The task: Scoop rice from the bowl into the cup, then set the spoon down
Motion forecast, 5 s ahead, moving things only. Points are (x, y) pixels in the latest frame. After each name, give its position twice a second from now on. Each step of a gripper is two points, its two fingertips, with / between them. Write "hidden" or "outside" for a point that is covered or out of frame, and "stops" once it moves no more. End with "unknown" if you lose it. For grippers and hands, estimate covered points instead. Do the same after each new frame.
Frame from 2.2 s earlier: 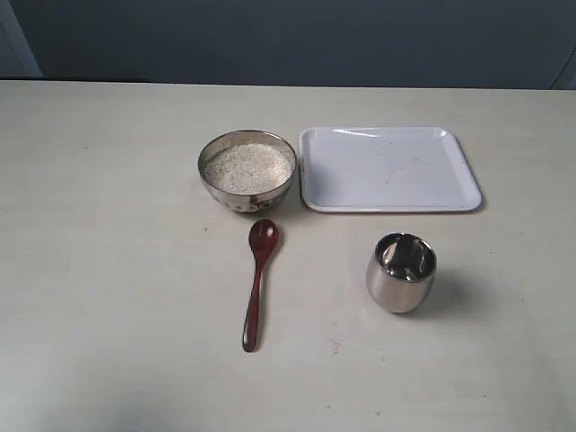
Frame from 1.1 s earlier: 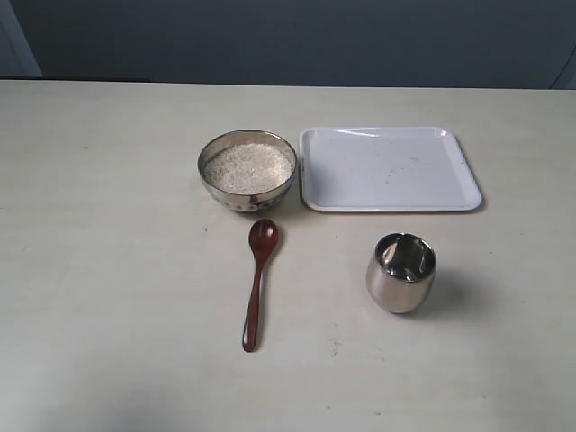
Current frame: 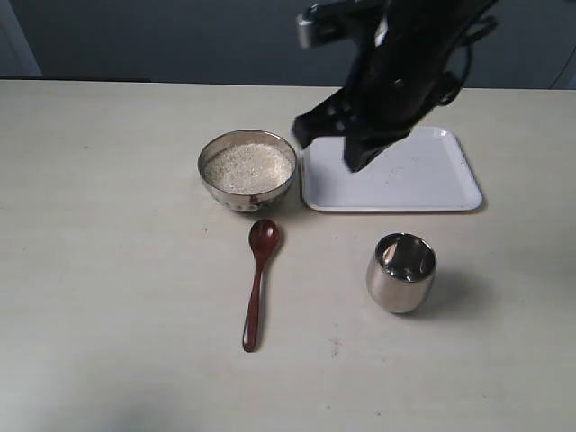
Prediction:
dark red wooden spoon: (258, 283) (258, 283) (258, 283) (258, 283) hidden hidden hidden (277, 120) hidden hidden (273, 158)
robot's right gripper: (351, 165)/(352, 165) (258, 295)/(283, 288) (219, 312)/(258, 301) (226, 338)/(260, 329) (238, 368)/(256, 361) (282, 166)/(293, 151) (357, 97)/(357, 79) (353, 126)/(348, 112) (341, 132)/(334, 120) (338, 144)/(332, 132) (326, 157)/(321, 144)

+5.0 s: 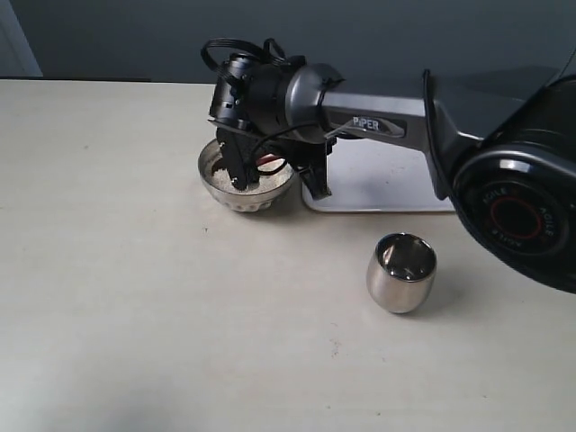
dark red wooden spoon: (273, 158) (287, 163) (293, 160) (296, 156) (297, 149) (297, 144) (289, 135) (277, 126) hidden (279, 157) (278, 152)
robot's right gripper: (326, 157)/(321, 144) (348, 170)/(345, 157) (349, 170)/(348, 157) (350, 170)/(349, 157) (344, 148)/(344, 135) (355, 148)/(352, 135) (332, 118)/(325, 106) (331, 98)/(323, 86) (340, 128)/(330, 118) (337, 136)/(329, 125) (335, 144)/(327, 133)

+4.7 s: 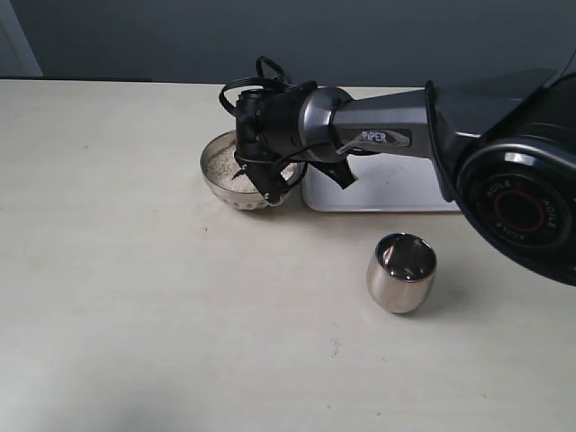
dark red wooden spoon: (279, 157) (277, 149) (283, 151) (287, 144) (292, 137) (290, 134) (286, 133) (284, 134) (281, 146) (281, 154) (282, 156)
robot's right gripper: (336, 141)/(328, 131) (333, 139)/(326, 127) (332, 152)/(327, 140) (341, 159)/(336, 147) (341, 148)/(337, 135) (334, 149)/(330, 136) (324, 103)/(316, 92) (319, 102)/(309, 93) (310, 125)/(300, 117) (316, 133)/(306, 125) (325, 136)/(315, 127)

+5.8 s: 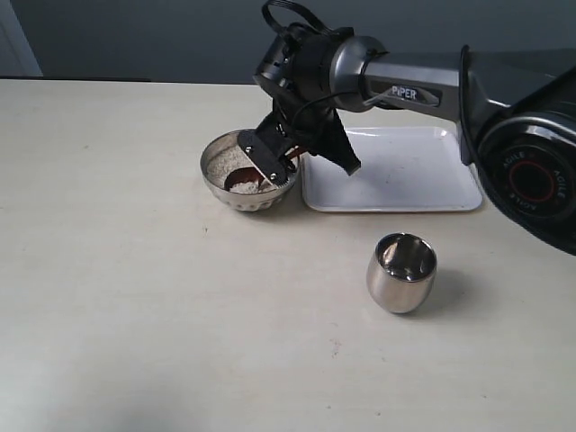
dark red wooden spoon: (285, 158) (292, 155) (301, 152) (307, 147) (309, 146) (331, 164) (356, 178) (369, 176) (396, 191) (434, 216) (454, 226)
robot's left gripper: (2, 191)/(2, 191) (2, 191)/(2, 191) (2, 191)/(2, 191) (2, 191)/(2, 191) (2, 191)/(2, 191) (2, 191)/(2, 191) outside outside stops
robot's right gripper: (324, 150)/(315, 140) (333, 148)/(325, 138) (342, 150)/(334, 140) (347, 147)/(339, 137) (357, 151)/(350, 140) (393, 177)/(384, 167) (408, 174)/(399, 163) (419, 174)/(411, 161) (457, 217)/(449, 204) (512, 228)/(503, 213) (528, 248)/(520, 233)

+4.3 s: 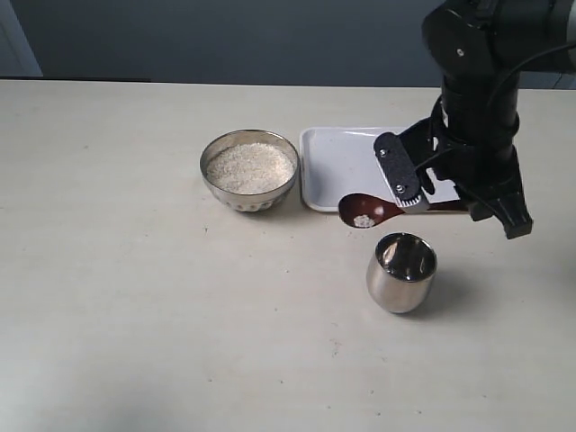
dark red wooden spoon: (417, 208) (449, 224) (458, 229) (451, 229) (458, 226) (461, 229) (463, 231) (460, 226) (452, 205) (454, 140) (467, 82)
robot's right gripper: (485, 221)/(476, 207) (530, 246)/(521, 231) (533, 239)/(526, 224) (529, 243)/(522, 227) (537, 238)/(531, 221) (540, 243)/(535, 225) (532, 236)/(528, 218) (533, 227)/(529, 209) (525, 238)/(519, 220) (516, 205)/(517, 187) (503, 93)/(516, 84)

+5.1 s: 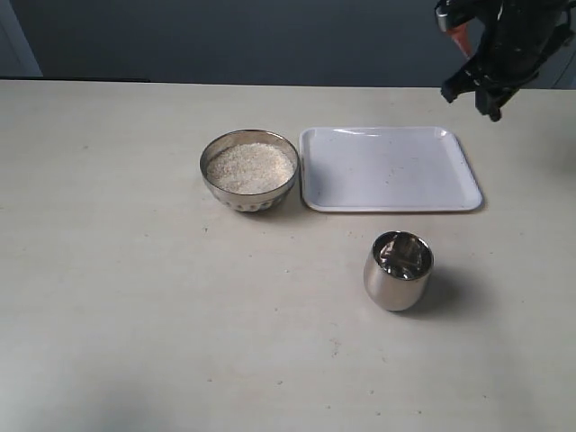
dark red wooden spoon: (472, 67) (417, 95) (426, 144) (404, 158) stops
robot's right gripper: (478, 114)/(490, 108) (418, 144)/(429, 142) (433, 188)/(448, 185) (436, 164)/(445, 162) (488, 49)/(488, 49) (514, 250)/(514, 250) outside outside outside stops

